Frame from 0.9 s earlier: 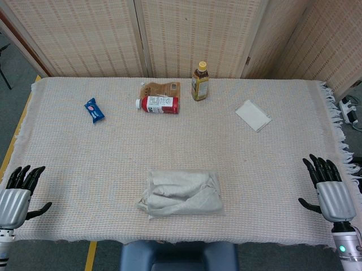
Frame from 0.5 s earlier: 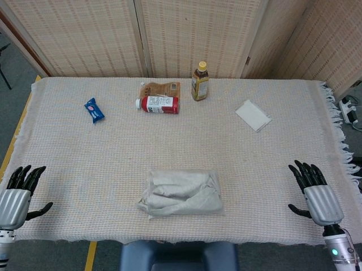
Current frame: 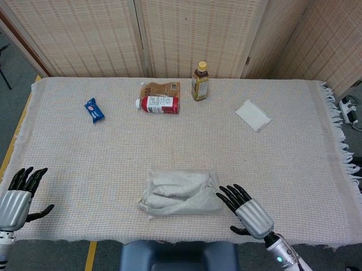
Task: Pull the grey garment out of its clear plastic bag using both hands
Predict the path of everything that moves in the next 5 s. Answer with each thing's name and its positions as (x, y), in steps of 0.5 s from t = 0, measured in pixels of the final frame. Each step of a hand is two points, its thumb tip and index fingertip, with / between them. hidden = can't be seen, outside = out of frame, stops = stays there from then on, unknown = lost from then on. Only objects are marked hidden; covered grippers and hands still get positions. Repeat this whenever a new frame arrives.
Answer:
grey garment: (181, 193) (181, 193) (181, 192) (173, 181) stops
clear plastic bag: (184, 193) (184, 193) (184, 192) (175, 180) stops
left robot hand: (54, 205)/(47, 169) (50, 204)/(42, 168) (46, 202)/(36, 164) (47, 202)/(38, 165) (60, 211)/(59, 181) (92, 221)/(92, 204) (117, 219)/(117, 208) (136, 216)/(136, 208) (143, 213)/(144, 204) (145, 209)/(145, 204) (146, 210)/(145, 207)
right robot hand: (231, 228)/(217, 194) (210, 223)/(194, 198) (206, 212)/(191, 186) (203, 187)/(189, 160) (219, 190)/(209, 159) (270, 204)/(269, 167) (270, 205)/(269, 167) (271, 205)/(269, 167) (272, 204)/(270, 166) (274, 203)/(273, 164) (270, 203)/(268, 165)

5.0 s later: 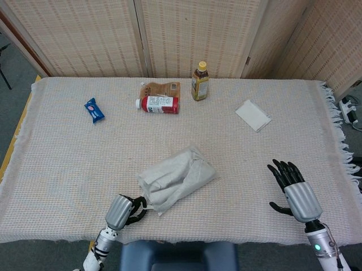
grey garment: (174, 180) (174, 180) (174, 180) (173, 180) (173, 179) (173, 179) (175, 177) (171, 177) (145, 183) (140, 184) (140, 184)
clear plastic bag: (177, 179) (177, 179) (177, 179) (176, 179) (175, 178) (176, 178) (179, 175) (190, 172) (218, 171) (230, 174) (232, 177)
left robot hand: (146, 210)/(145, 207) (145, 210)/(145, 206) (144, 208)/(143, 205) (142, 205)/(141, 202) (141, 203)/(140, 200) (140, 202)/(140, 199) (138, 200)/(137, 197) (123, 193)/(121, 191) (93, 185)/(92, 182) (101, 196)/(96, 168) (71, 209)/(60, 172)
right robot hand: (270, 203)/(268, 165) (244, 193)/(244, 173) (225, 184)/(226, 175) (218, 181)/(219, 173) (213, 180)/(215, 175) (214, 179)/(216, 176) (217, 176)/(219, 174) (229, 173)/(231, 171) (259, 168)/(262, 166) (271, 176)/(271, 148) (298, 194)/(305, 155)

